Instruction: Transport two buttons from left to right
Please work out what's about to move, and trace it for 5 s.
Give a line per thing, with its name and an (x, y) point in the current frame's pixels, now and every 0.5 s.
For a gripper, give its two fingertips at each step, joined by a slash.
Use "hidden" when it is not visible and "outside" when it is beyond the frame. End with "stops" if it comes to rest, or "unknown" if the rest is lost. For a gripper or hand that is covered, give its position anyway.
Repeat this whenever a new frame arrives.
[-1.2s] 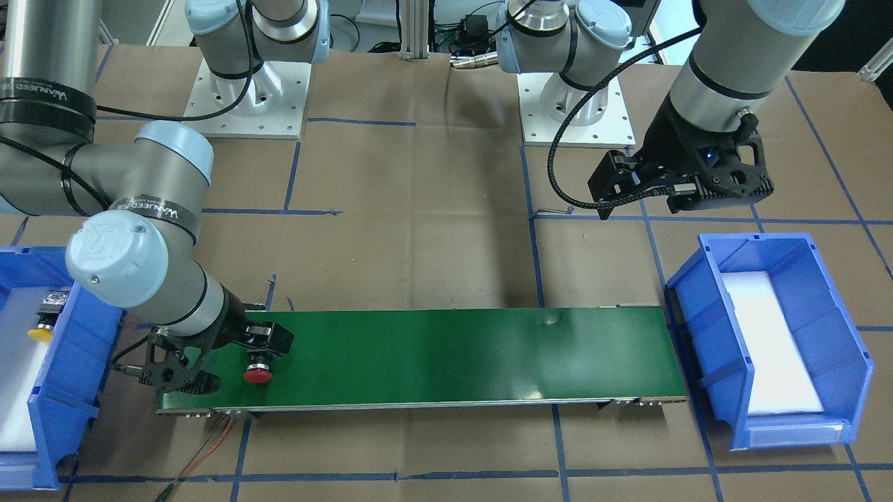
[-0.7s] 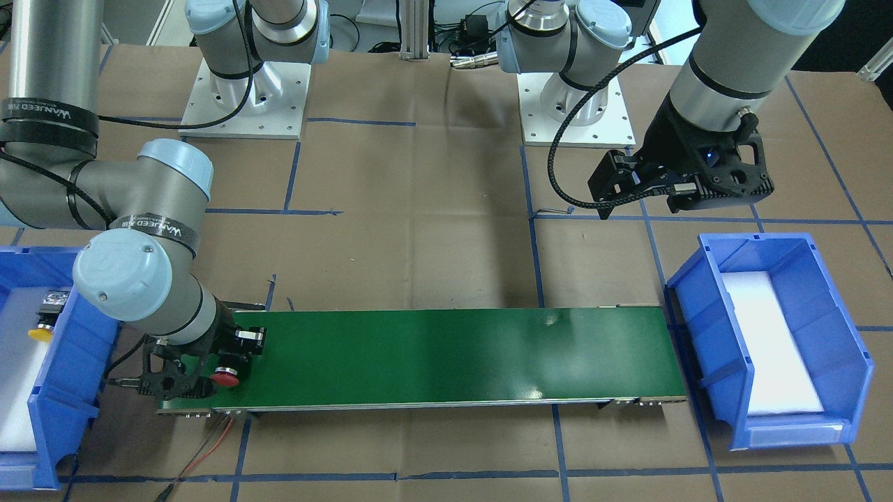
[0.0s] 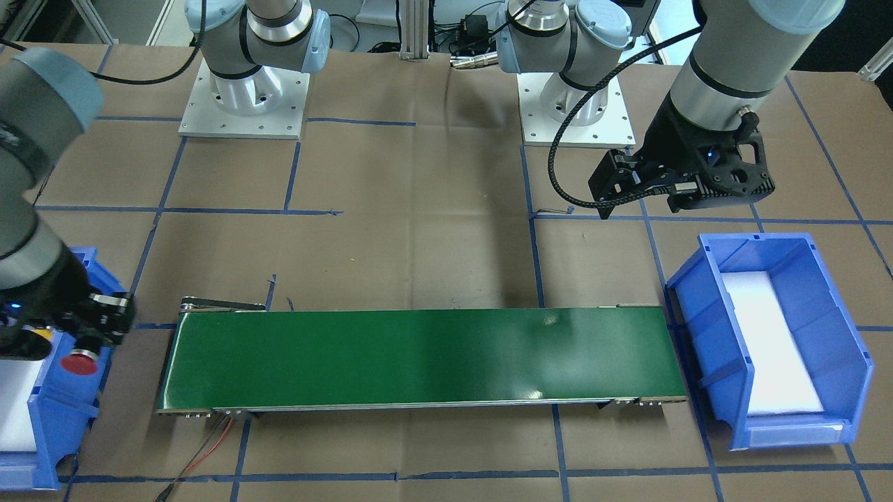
red push button: (82, 354) hidden hidden hidden hidden hidden (21, 397) stops
robot's right gripper: (95, 339)/(62, 338) outside outside (23, 390)/outside (44, 385)/(17, 389) (46, 385)/(2, 391) (22, 374)/outside outside (89, 288)/(3, 285) (264, 228)/(188, 226) (278, 180)/(205, 180)

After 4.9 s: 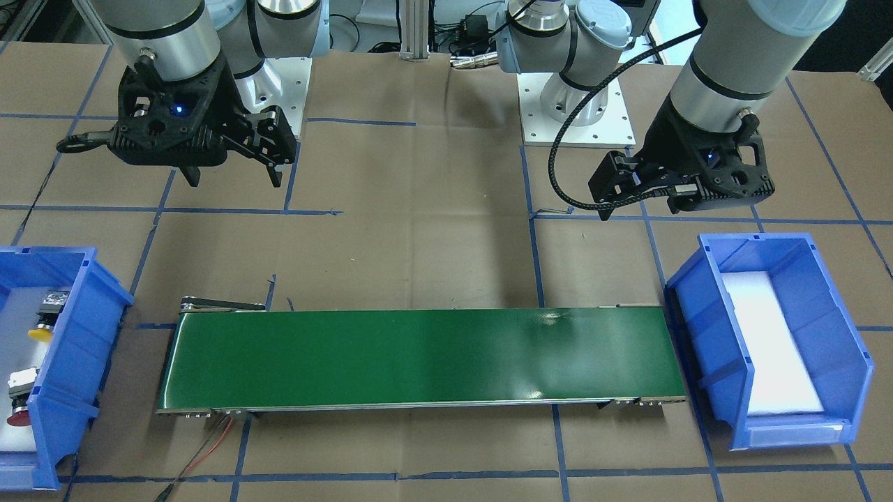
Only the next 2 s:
robot's right gripper: (278, 186)/(204, 186) (274, 167)/(204, 168) stops

